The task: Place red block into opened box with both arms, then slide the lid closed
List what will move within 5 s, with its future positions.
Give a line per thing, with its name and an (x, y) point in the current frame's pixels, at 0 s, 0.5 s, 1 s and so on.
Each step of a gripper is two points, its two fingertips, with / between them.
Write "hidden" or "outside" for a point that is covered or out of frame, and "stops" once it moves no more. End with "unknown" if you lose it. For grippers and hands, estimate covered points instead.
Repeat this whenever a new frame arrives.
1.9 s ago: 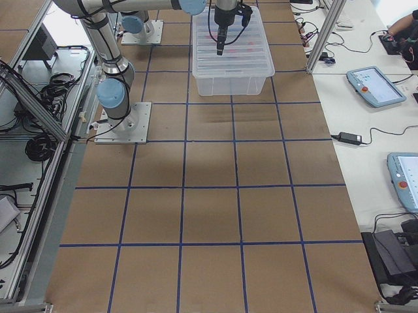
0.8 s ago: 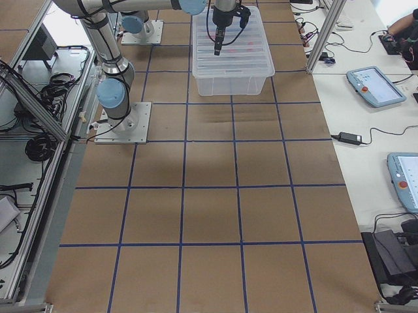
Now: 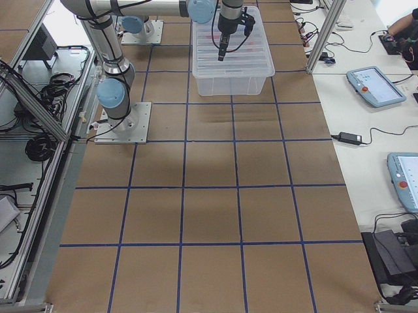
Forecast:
clear plastic box lid: (230, 40) (230, 40) (230, 40) (230, 40) (230, 40) (230, 44) (231, 49) (232, 53) (232, 59) (233, 64) (233, 67)
robot's right gripper: (223, 47)/(220, 60) (232, 58)/(229, 72) (236, 66)/(234, 79) (236, 72)/(234, 85) (236, 74)/(234, 86) (236, 78)/(234, 90) (237, 84)/(236, 96) (238, 92)/(238, 106) (240, 98)/(240, 112) (240, 104)/(241, 118) (241, 106)/(242, 121)

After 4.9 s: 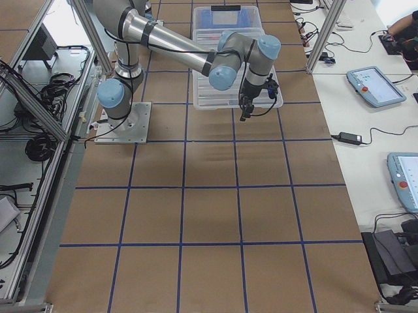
robot's left gripper: outside outside/(225, 4) (224, 5)/(223, 11) (222, 10)/(222, 16) (222, 13)/(222, 18) (222, 14)/(222, 18) (223, 13)/(223, 15) outside outside (234, 11)/(233, 14) (231, 23)/(232, 26)
robot's right gripper: (241, 106)/(242, 121) (241, 107)/(242, 122) (242, 103)/(243, 118) (240, 88)/(242, 102) (239, 83)/(241, 97) stops

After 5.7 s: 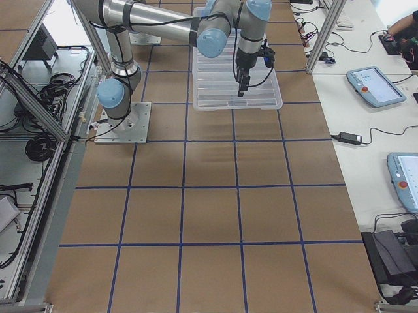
clear plastic box lid: (233, 67) (233, 67) (233, 67) (233, 67) (233, 67) (233, 67) (233, 67) (233, 67) (233, 67) (233, 62) (232, 54)
robot's left gripper: (226, 32)/(227, 35) (228, 27)/(229, 34) (230, 12)/(232, 20) outside outside outside outside stops
robot's right gripper: (238, 82)/(240, 96) (238, 82)/(240, 96) (238, 82)/(240, 96) (239, 84)/(241, 98) (246, 96)/(248, 110) (248, 113)/(250, 128) (243, 115)/(244, 130) (240, 113)/(241, 128) (239, 111)/(240, 126) (239, 106)/(241, 120) (241, 95)/(241, 108)

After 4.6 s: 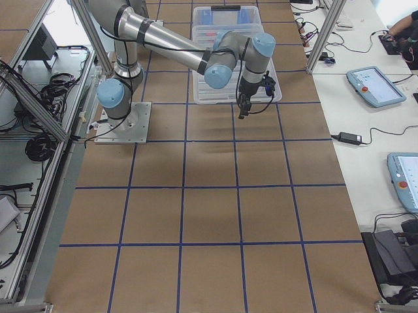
clear plastic box lid: (233, 61) (232, 52) (231, 45) (230, 40) stops
robot's right gripper: (240, 104)/(241, 118) (241, 93)/(241, 106) (240, 82)/(239, 94) (240, 79)/(239, 91) (239, 77)/(239, 89) (245, 70)/(244, 82) (232, 55)/(231, 68) (224, 45)/(222, 60) (221, 47)/(218, 60) stops

